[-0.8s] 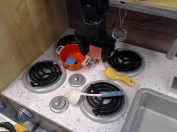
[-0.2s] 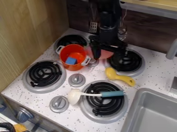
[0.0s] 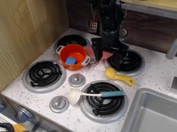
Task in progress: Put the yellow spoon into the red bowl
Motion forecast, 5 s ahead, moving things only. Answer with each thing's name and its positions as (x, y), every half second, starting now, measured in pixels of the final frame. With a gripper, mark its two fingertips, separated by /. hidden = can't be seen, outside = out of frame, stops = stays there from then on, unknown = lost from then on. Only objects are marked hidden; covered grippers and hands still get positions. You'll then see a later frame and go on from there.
yellow spoon: (119, 77) (119, 77) (119, 77) (120, 78) (117, 77) (111, 72) (101, 60) (91, 53) (82, 51) (76, 50) (75, 50)
black robot gripper: (98, 61)/(117, 67) (99, 67)/(117, 71) (101, 72)/(119, 75) (104, 74)/(118, 76) (102, 72)/(115, 74) (97, 67)/(109, 69) (87, 56)/(99, 57) (78, 50)/(91, 51) (70, 48)/(85, 48) (66, 46)/(81, 45) (66, 46)/(83, 46)

